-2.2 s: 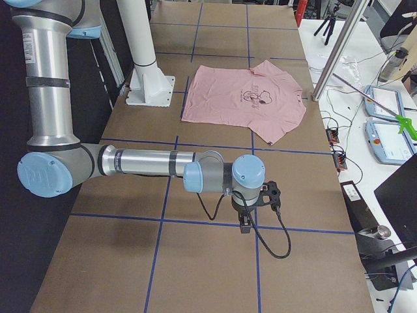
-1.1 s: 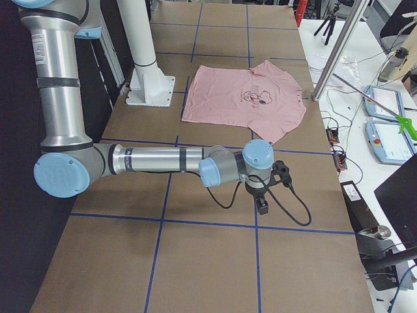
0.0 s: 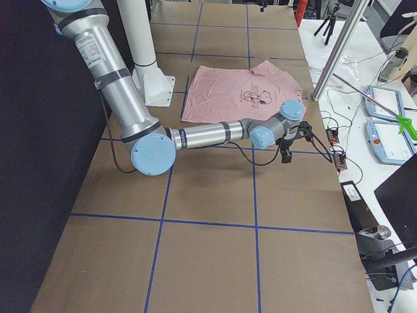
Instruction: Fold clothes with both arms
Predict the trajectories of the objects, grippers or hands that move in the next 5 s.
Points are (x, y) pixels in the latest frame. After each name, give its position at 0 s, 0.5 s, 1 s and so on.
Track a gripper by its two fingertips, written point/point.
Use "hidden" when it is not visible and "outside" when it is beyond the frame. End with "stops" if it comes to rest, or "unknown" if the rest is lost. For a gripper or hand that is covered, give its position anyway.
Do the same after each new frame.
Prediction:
robot's left gripper: (264, 7)/(260, 11) (267, 13)/(264, 17) stops
robot's right gripper: (277, 146)/(284, 163) (275, 133)/(277, 148) (273, 132)/(274, 145) (273, 135)/(274, 148) (271, 135)/(272, 148) (270, 138)/(271, 147) (271, 139)/(271, 140) (273, 125)/(273, 125) (273, 103)/(273, 104) (273, 97)/(274, 98) (269, 93)/(271, 101)

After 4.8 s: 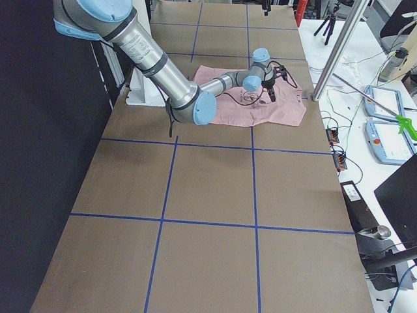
robot's left gripper: (268, 12)/(265, 17) (268, 26)/(267, 32) (263, 48)/(264, 55) (263, 57)/(265, 63) (263, 58)/(265, 64) (264, 59)/(266, 64) (265, 62)/(266, 62) (268, 61)/(268, 61) (276, 70)/(276, 70) (273, 78)/(273, 79) (267, 74)/(271, 80)
robot's right gripper: (271, 94)/(273, 101) (263, 88)/(264, 99) (262, 91)/(260, 103) (266, 95)/(264, 109) (266, 97)/(264, 110) (266, 98)/(264, 111) (266, 98)/(264, 112) (265, 101)/(263, 114) (263, 103)/(261, 117) stops

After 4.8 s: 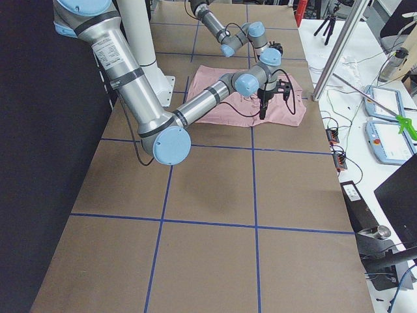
robot's left gripper: (269, 78)/(273, 82) (258, 67)/(262, 72) (244, 51)/(245, 57) (239, 48)/(240, 53) (239, 48)/(239, 54) (239, 48)/(239, 54) (239, 48)/(239, 54) (239, 48)/(239, 54) (239, 48)/(239, 54) (231, 51)/(233, 56) (208, 61)/(212, 67)
robot's right gripper: (263, 105)/(261, 119) (254, 103)/(252, 116) (229, 105)/(227, 119) (208, 110)/(205, 123) (194, 109)/(191, 121) (189, 111)/(186, 122) (188, 113)/(185, 124) (187, 116)/(185, 123) (187, 119)/(187, 119) (190, 114)/(189, 114) (192, 110)/(192, 110)

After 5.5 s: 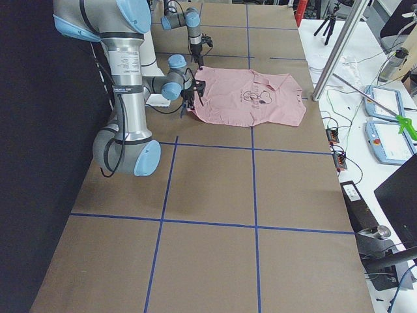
pink t-shirt: (246, 98) (246, 98) (246, 98) (246, 98) (245, 96) (244, 95) (239, 93) (231, 91) (237, 93) (244, 93) (248, 93)
robot's left gripper: (197, 64)/(201, 71) (196, 65)/(200, 72) (196, 66)/(200, 72) (197, 67)/(200, 72) (199, 70)/(199, 70) (198, 67)/(198, 67) (187, 63)/(187, 63) (181, 57)/(181, 57) (197, 53)/(197, 53) (223, 50)/(223, 50) (246, 52)/(246, 52)
robot's right gripper: (193, 109)/(193, 110) (193, 109)/(193, 109) (193, 109)/(193, 109) (193, 109)/(193, 109) (194, 108)/(193, 108) (193, 105)/(193, 105) (184, 102)/(184, 102) (175, 96)/(175, 97) (199, 91)/(199, 91) (233, 90)/(233, 91) (259, 96)/(258, 96)

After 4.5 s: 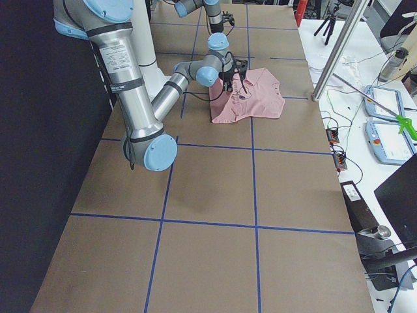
pink t-shirt: (244, 93) (248, 93) (251, 93) stops
robot's left gripper: (224, 50)/(224, 50) (247, 52)/(247, 52) (259, 60)/(259, 61) (260, 62)/(261, 63) (261, 64)/(261, 64) (260, 63)/(262, 65) (259, 58)/(264, 65) (258, 54)/(264, 60) stops
robot's right gripper: (235, 90)/(235, 91) (260, 96)/(260, 97) (274, 103)/(274, 103) (280, 107)/(280, 107) (281, 107)/(281, 107) (277, 107)/(277, 109) (270, 100)/(268, 112) (246, 103)/(242, 116) (233, 112)/(230, 124) (231, 116)/(229, 122) (230, 120)/(230, 120)

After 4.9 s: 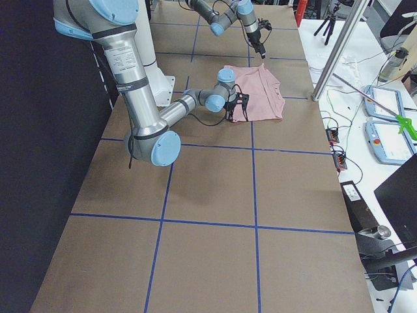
pink t-shirt: (254, 94) (241, 102) (225, 110) (210, 114) stops
robot's left gripper: (257, 53)/(263, 59) (256, 54)/(261, 59) (251, 57)/(256, 62) (232, 66)/(237, 72) (210, 76)/(216, 83) (208, 77)/(213, 84) (209, 79)/(211, 83) (210, 80)/(210, 80) (209, 79)/(211, 81) (207, 77)/(213, 84) (210, 81)/(210, 82)
robot's right gripper: (231, 119)/(231, 120) (211, 123)/(211, 124) (170, 123)/(170, 124) (171, 107)/(169, 116) (191, 92)/(187, 106) (194, 91)/(190, 105) stops

